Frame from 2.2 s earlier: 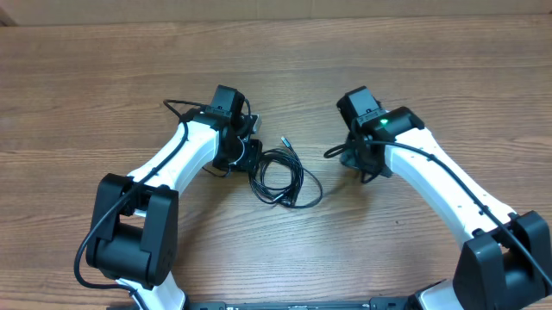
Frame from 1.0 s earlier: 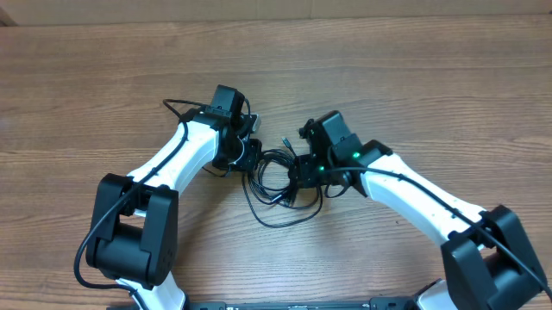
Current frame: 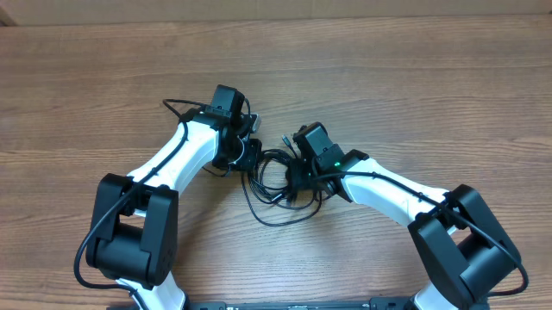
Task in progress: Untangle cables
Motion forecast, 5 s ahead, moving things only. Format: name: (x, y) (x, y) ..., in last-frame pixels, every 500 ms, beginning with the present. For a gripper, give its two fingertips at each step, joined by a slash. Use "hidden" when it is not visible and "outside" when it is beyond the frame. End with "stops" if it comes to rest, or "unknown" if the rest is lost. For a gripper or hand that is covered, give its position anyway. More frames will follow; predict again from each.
robot's left gripper: (254, 165)/(255, 165) (254, 165)/(254, 165) (254, 165)/(254, 165) (254, 165)/(254, 165) (253, 165)/(254, 165) (252, 165)/(252, 165) (254, 166)/(254, 166) (254, 165)/(254, 165) (230, 163)/(256, 163) (239, 146)/(264, 147) (248, 156)/(259, 157)
robot's right gripper: (290, 176)/(301, 175) (297, 180)/(298, 180) (287, 148)/(287, 148) (292, 162)/(299, 162) (283, 176)/(296, 173) (289, 172)/(291, 172) (292, 166)/(292, 166) (297, 157)/(306, 157) (287, 176)/(304, 172) (281, 180)/(293, 177) (288, 186)/(293, 185)

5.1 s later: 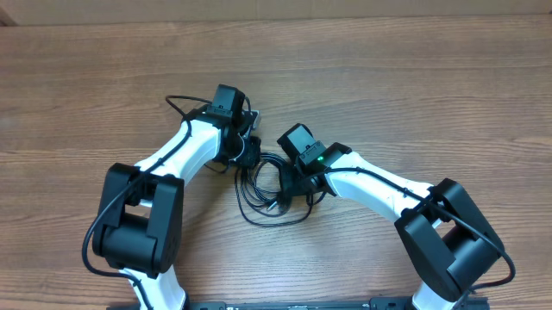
black cable with silver plug: (268, 183) (267, 181) (266, 178) (268, 177) (273, 178) (277, 179) (268, 179) (266, 179) (268, 179) (275, 180) (283, 180)
black cable with black plugs: (271, 188) (270, 185) (270, 183) (271, 181) (276, 182) (280, 182) (274, 182) (273, 182) (275, 182) (281, 183) (287, 184)
black cable with large USB plug: (267, 182) (265, 179) (264, 177) (265, 176) (270, 177) (274, 177) (265, 178) (262, 178) (265, 178) (272, 178) (279, 178)
robot's left gripper: (248, 159)/(258, 161) (245, 172)/(246, 172) (229, 168)/(229, 168) (242, 169)/(242, 169) (242, 169)/(242, 169) (252, 173)/(253, 173) (236, 174)/(236, 174) (236, 173)/(236, 173) (236, 172)/(236, 172) (235, 172)/(236, 172) (251, 174)/(252, 174)
robot's right gripper: (289, 186)/(292, 185) (318, 181)/(318, 181) (334, 165)/(348, 168) (284, 179)/(302, 176) (283, 174)/(284, 174) (314, 167)/(314, 167) (364, 159)/(364, 159) (288, 173)/(299, 170) (271, 175)/(281, 171) (279, 173)/(279, 173) (311, 171)/(311, 171)

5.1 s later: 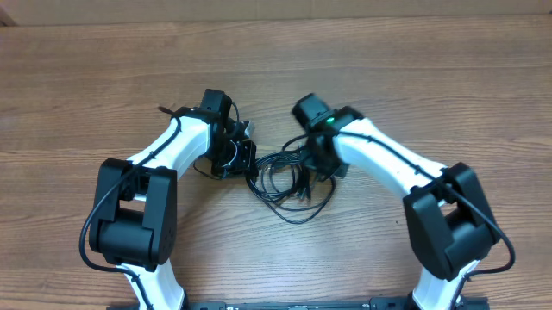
black cable with silver plug: (285, 180) (281, 180) (277, 180) (276, 180) (276, 180) (276, 180) (282, 179) (291, 155) (290, 147) (278, 130) (300, 132)
black cable with black plugs: (289, 184) (285, 183) (280, 183) (279, 183) (279, 183) (279, 183) (285, 182) (293, 158) (292, 149) (278, 127) (296, 126)
black cable with large USB plug: (281, 178) (277, 178) (273, 178) (273, 178) (273, 178) (273, 178) (279, 176) (289, 152) (288, 143) (276, 120) (291, 116)
robot's left gripper: (254, 174)/(254, 174) (255, 175)/(255, 175) (239, 175)/(244, 174) (238, 147)/(258, 147) (247, 144)/(270, 151) (249, 149)/(261, 153) (253, 160)/(253, 160) (296, 118)/(296, 118) (296, 110)/(297, 110) (285, 58)/(285, 58) (289, 53)/(289, 53)
robot's right gripper: (325, 167)/(325, 167) (355, 166)/(356, 166) (397, 155)/(400, 157) (367, 141)/(380, 147) (363, 145)/(376, 150) (362, 146)/(375, 151) (362, 147)/(375, 153) (342, 146)/(357, 149) (315, 146)/(337, 146) (302, 143)/(331, 142) (326, 125)/(326, 125)

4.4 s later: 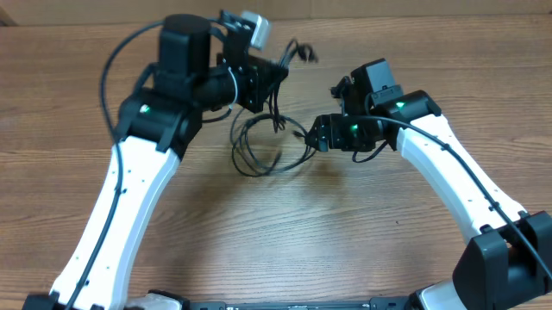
black cable with silver plug: (273, 129) (296, 132) (308, 126) (306, 109) (305, 131) (300, 159) (309, 198) (309, 198) (309, 198) (307, 196) (305, 175)
black cable with black plugs: (274, 127) (293, 126) (302, 119) (298, 107) (300, 130) (292, 162) (289, 198) (289, 198) (289, 198) (288, 198) (283, 192)
black cable with large USB plug: (273, 121) (288, 117) (293, 112) (282, 107) (270, 124) (261, 141) (264, 163) stops
robot's left gripper: (284, 67)/(284, 67) (294, 51)/(294, 51) (223, 100)/(223, 100) (138, 100)/(138, 100) (145, 93)/(146, 93) (193, 101)/(196, 101) (189, 129)/(221, 126) (140, 148)/(182, 125) stops
robot's right gripper: (308, 142)/(335, 142) (310, 124)/(318, 123) (386, 121)/(386, 121) (480, 100)/(480, 100) (453, 90)/(453, 90) (346, 127)/(353, 128) (327, 139)/(355, 134) (289, 157)/(314, 138) (255, 160)/(273, 134) (259, 167)/(272, 146) (282, 126)/(282, 126)

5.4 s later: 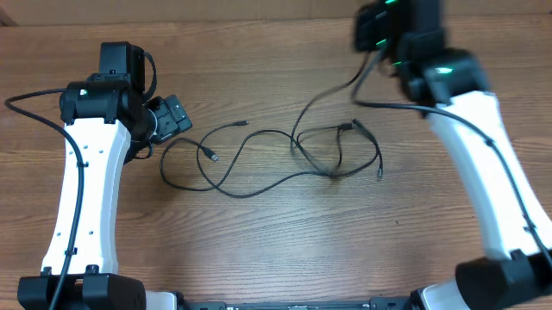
black cable with silver plug: (334, 119) (412, 126) (462, 139) (463, 152) (458, 158) (458, 164) (458, 164) (457, 164) (456, 165) (490, 157) (498, 155)
robot's right gripper: (382, 4)/(382, 4) outside outside outside (500, 133)/(502, 135) (474, 122)/(489, 139) (414, 122)/(439, 131) (390, 154)/(411, 154) (399, 157)/(399, 157) (481, 119)/(481, 119) (474, 99)/(504, 126)

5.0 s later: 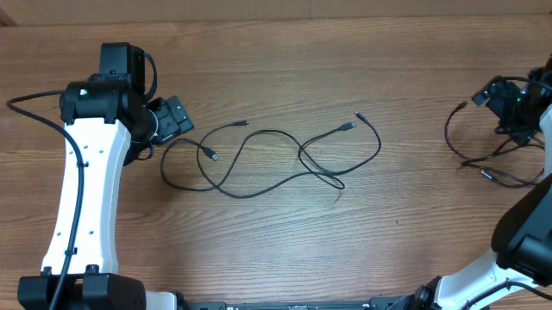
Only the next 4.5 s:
black cable with black plugs: (276, 163) (276, 163) (276, 163) (295, 148) (367, 136) (497, 143) (439, 160) (425, 164) stops
black cable with large USB plug: (268, 156) (268, 156) (268, 156) (269, 156) (284, 154) (323, 150) (330, 149) stops
robot's left gripper: (142, 151)/(184, 126) (140, 149)/(184, 130) (132, 153)/(177, 135) stops
robot's right gripper: (474, 99)/(504, 126) (406, 114)/(443, 128) (312, 166)/(345, 154) (328, 174)/(328, 174) (483, 44)/(483, 44) outside (419, 97)/(423, 98) (377, 150)/(390, 155) (376, 164)/(380, 167) (346, 169)/(356, 179)

